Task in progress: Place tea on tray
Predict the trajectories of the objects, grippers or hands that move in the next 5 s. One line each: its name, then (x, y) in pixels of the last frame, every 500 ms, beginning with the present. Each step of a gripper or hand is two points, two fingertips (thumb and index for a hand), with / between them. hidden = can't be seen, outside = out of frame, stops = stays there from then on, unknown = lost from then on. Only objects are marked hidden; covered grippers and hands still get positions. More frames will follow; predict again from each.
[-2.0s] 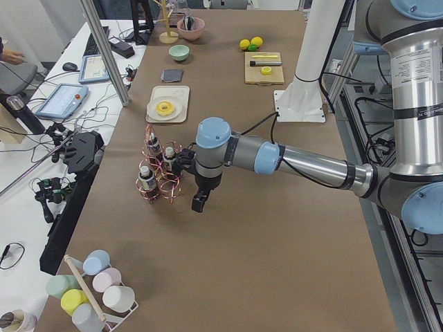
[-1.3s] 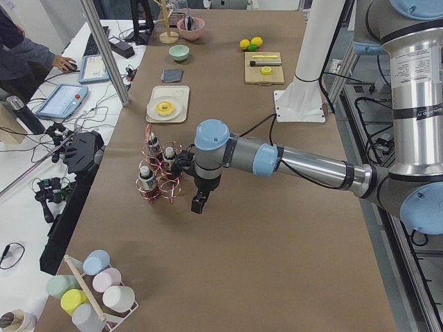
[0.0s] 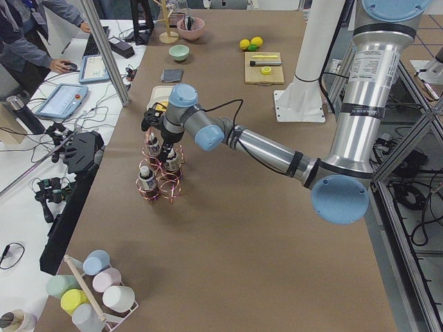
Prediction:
tea bottle with white cap: (172, 163) (172, 163) (172, 163) (171, 160) (169, 152) (184, 129) (199, 106) (213, 91) (223, 92) (231, 92) (232, 94)
robot's left gripper: (162, 161)/(169, 144) (164, 159)/(170, 144) (168, 159)/(173, 146) (169, 154)/(172, 149) (164, 145)/(166, 139) (168, 121)/(170, 114) (192, 87)/(193, 82) (211, 77)/(211, 73) (225, 78)/(225, 75) (231, 80)/(231, 77) (232, 82)/(233, 78)

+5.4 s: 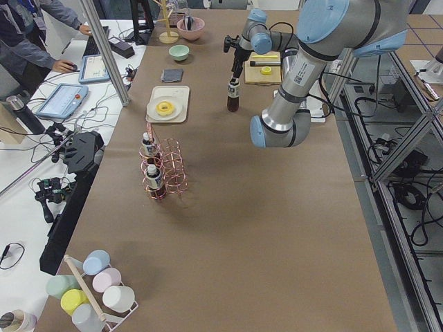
tea bottle with white cap: (233, 95) (233, 95) (233, 95) (233, 95) (233, 95) (233, 95) (233, 95) (229, 90) (198, 81) (176, 76) (168, 75)
hand on the right: (87, 35)/(93, 35) (87, 39)/(94, 39) (87, 42)/(95, 42) (80, 45)/(90, 44) (73, 46)/(85, 46) (65, 48)/(80, 48) (65, 48)/(80, 48) (68, 47)/(80, 47) (81, 39)/(88, 39) (87, 33)/(92, 33) (84, 31)/(90, 32)
robot's left gripper: (233, 83)/(233, 74) (219, 89)/(221, 78) (202, 114)/(208, 101) (188, 138)/(197, 124) (182, 149)/(192, 134) (183, 151)/(193, 135) (184, 152)/(193, 137) (184, 153)/(193, 138) (184, 152)/(194, 136) (188, 150)/(197, 133) (190, 152)/(198, 135)
robot's right gripper: (220, 5)/(218, 1) (213, 10)/(212, 6) (220, 31)/(221, 27) (231, 55)/(233, 48) (234, 71)/(235, 63) (234, 80)/(234, 72) (234, 82)/(235, 77) (231, 79)/(231, 76) (207, 65)/(208, 61) (172, 63)/(173, 60) (166, 61)/(167, 58)

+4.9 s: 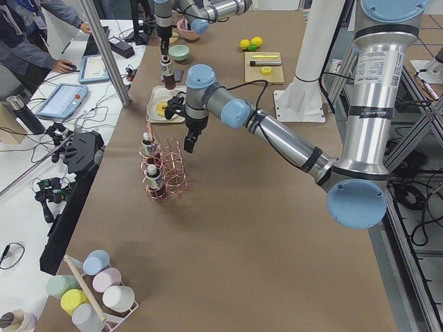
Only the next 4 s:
hand on the right: (87, 32)/(92, 32) (77, 29)/(82, 31) (68, 33)/(73, 35) (59, 38)/(63, 39) outside outside outside outside outside
robot's left gripper: (190, 152)/(198, 135) (190, 152)/(198, 135) (190, 152)/(199, 136) (191, 152)/(198, 134) (187, 164)/(194, 145) (188, 185)/(198, 164) (203, 214)/(211, 190) (212, 237)/(219, 211) (216, 243)/(222, 216)
robot's right gripper: (166, 61)/(166, 57) (166, 66)/(167, 62) (166, 67)/(167, 61) (172, 56)/(173, 48) (194, 30)/(192, 24) (210, 15)/(207, 9) (218, 7)/(215, 2) stops

